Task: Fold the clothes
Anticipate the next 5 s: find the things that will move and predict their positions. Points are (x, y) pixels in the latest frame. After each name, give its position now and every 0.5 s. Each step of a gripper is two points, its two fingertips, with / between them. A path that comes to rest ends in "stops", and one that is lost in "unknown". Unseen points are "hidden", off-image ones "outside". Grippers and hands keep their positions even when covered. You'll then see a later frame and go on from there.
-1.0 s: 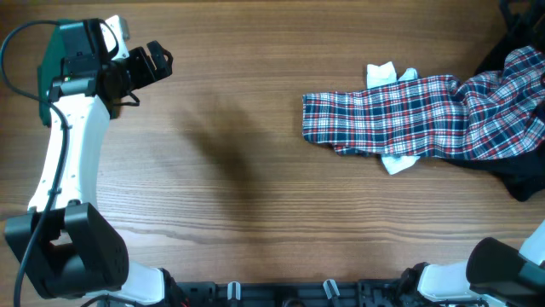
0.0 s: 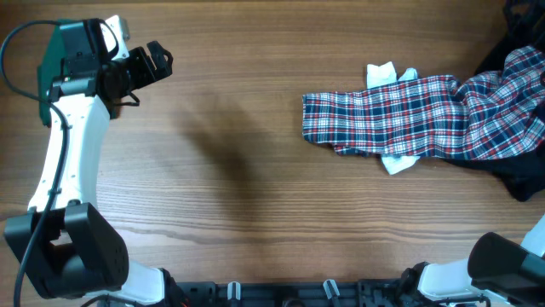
robot's left gripper: (135, 72)/(170, 57) (122, 54)/(166, 43) (96, 62)/(154, 64) (139, 122)/(184, 128) (138, 146)/(181, 147) (144, 158)/(185, 158) (146, 163)/(186, 161) stops
robot's right gripper: (507, 3)/outside (507, 3)/outside (507, 4)/outside (507, 4)/outside (507, 4)/outside (507, 4)/outside (507, 4)/outside (507, 4)/outside (507, 4)/outside (496, 3)/(539, 23) (422, 0)/outside

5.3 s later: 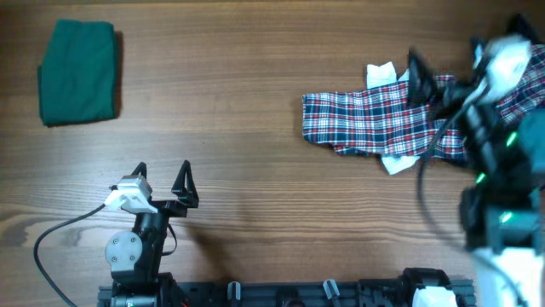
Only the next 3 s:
robot's right gripper: (406, 65)/(463, 50) (380, 152)/(429, 138) (378, 163)/(423, 152) (386, 159)/(432, 153) stops

